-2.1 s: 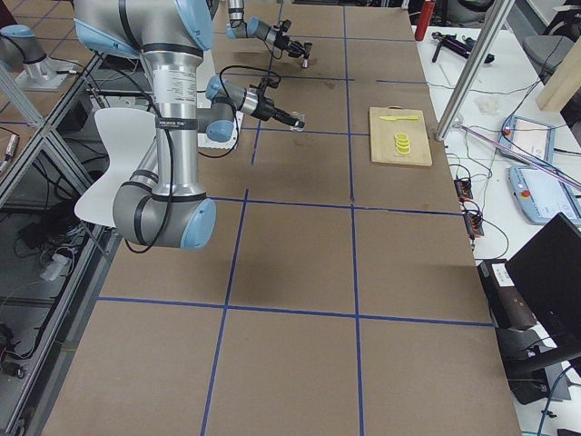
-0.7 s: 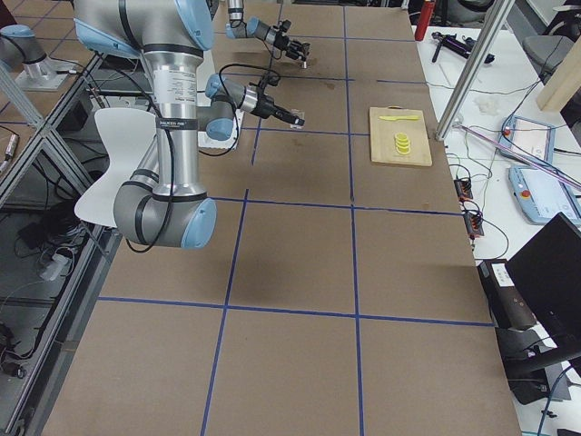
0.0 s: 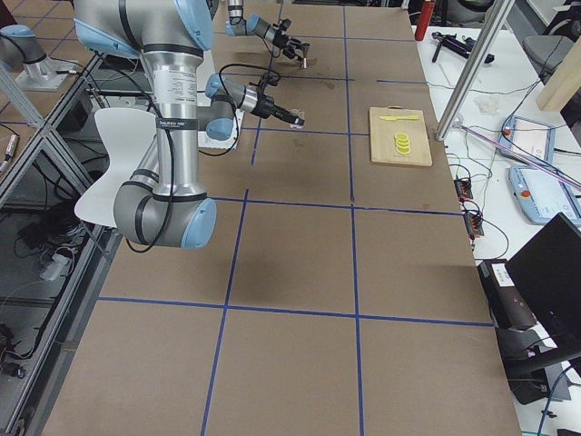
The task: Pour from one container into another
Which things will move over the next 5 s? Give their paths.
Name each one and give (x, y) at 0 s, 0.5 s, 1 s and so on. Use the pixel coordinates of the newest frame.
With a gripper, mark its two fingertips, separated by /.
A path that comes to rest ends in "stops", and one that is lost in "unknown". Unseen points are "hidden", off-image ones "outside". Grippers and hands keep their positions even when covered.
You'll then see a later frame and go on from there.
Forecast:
small clear glass cup: (297, 119) (297, 120) (297, 122) (297, 125) (297, 138) (296, 170) (296, 200) (294, 201) stops
robot's left gripper: (303, 58)/(299, 66) (298, 54)/(292, 61) (288, 51)/(280, 57) (289, 37)/(282, 43) (308, 21)/(300, 29) (316, 15)/(309, 22) (316, 8)/(311, 15) stops
robot's right gripper: (299, 120)/(303, 124) (299, 121)/(303, 124) (299, 121)/(303, 124) (299, 124)/(303, 129) (299, 137)/(302, 145) (301, 167)/(303, 176) (300, 197)/(302, 207) (298, 195)/(299, 204) (296, 198)/(298, 208) stops

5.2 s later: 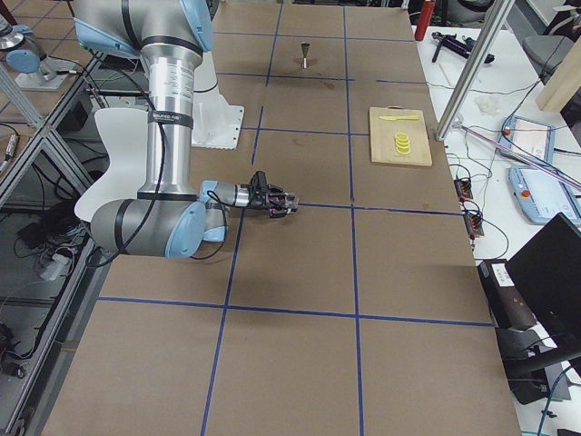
robot's left gripper: (314, 4)/(309, 11) (314, 3)/(309, 11) (313, 4)/(308, 11) (312, 4)/(308, 11) (312, 4)/(308, 11) (311, 5)/(307, 12) (311, 5)/(306, 13) (310, 6)/(306, 14) (309, 7)/(305, 13) (308, 1)/(303, 7) outside
robot's right gripper: (294, 200)/(297, 210) (293, 199)/(296, 211) (289, 197)/(293, 212) (278, 197)/(284, 216) (263, 197)/(271, 217) (261, 208)/(268, 230) (281, 219)/(289, 243) (301, 235)/(310, 261) (309, 244)/(315, 274) (308, 241)/(310, 272) (298, 247)/(298, 279)

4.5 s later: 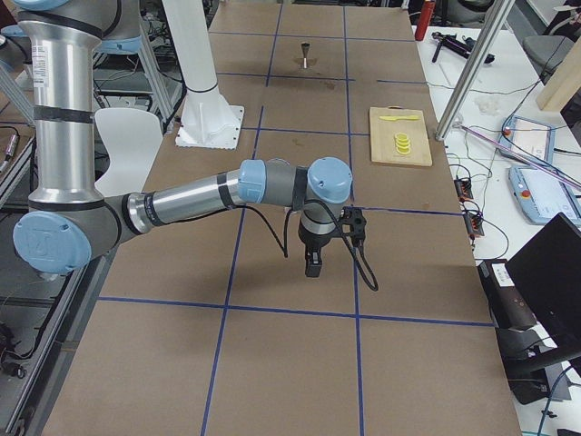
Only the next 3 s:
robot's left gripper: (308, 0)/(303, 7) outside outside outside stops
robot's right gripper: (307, 241)/(309, 272) (297, 248)/(298, 279) (298, 247)/(298, 278) (299, 246)/(299, 278) (298, 247)/(299, 279) (306, 252)/(309, 283) (315, 254)/(320, 284)

